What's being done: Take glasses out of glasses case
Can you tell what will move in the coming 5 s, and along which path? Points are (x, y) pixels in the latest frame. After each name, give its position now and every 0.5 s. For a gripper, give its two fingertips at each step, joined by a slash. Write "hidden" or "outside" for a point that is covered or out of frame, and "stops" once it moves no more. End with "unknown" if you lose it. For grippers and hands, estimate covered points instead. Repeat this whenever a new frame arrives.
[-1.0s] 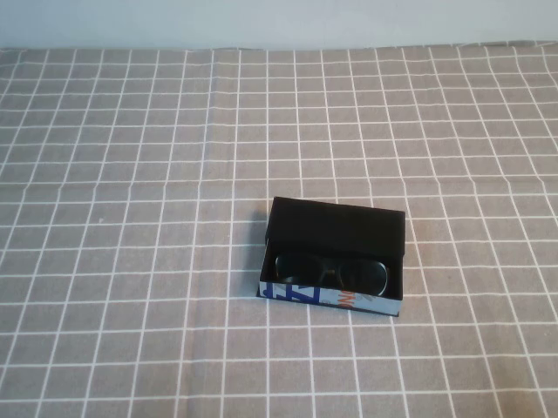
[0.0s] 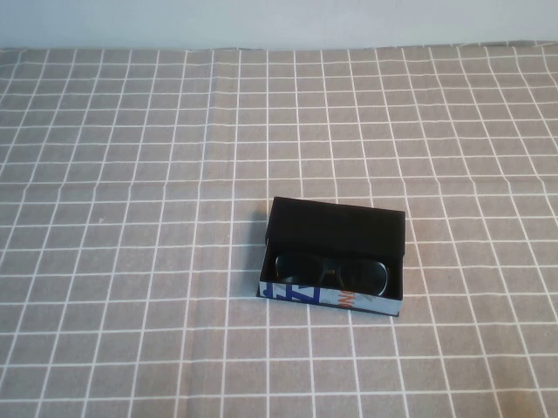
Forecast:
black-framed glasses: (331, 273) (331, 273) (331, 273) (331, 273) (332, 275) (332, 277) (333, 278) (333, 281) (334, 283) (337, 273) (364, 183)
black glasses case with printed front: (333, 255) (333, 255) (333, 255) (333, 255) (334, 257) (334, 258) (335, 260) (335, 263) (336, 266) (341, 267) (338, 258)
robot's right gripper: outside outside outside outside outside (462, 190)/(462, 190) (340, 224)/(351, 210) (340, 268)/(350, 252) (339, 275)/(349, 259) (347, 269)/(348, 267) (374, 183)/(376, 182)

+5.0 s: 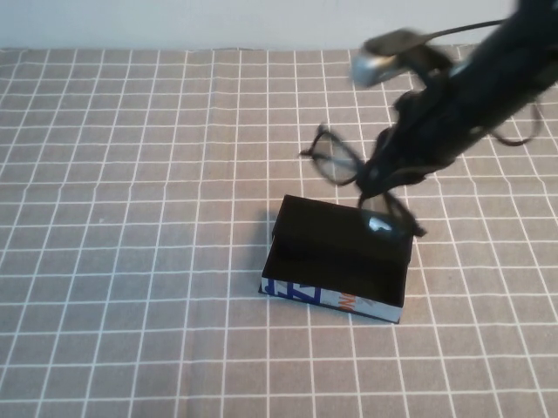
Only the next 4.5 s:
black-framed glasses: (364, 183) (460, 230) (479, 277) (470, 299) stops
robot's right gripper: (374, 183)/(376, 182) (478, 225)/(481, 225) (501, 274)/(504, 274) (487, 277)/(501, 281) (545, 183)/(546, 183) outside outside outside outside outside

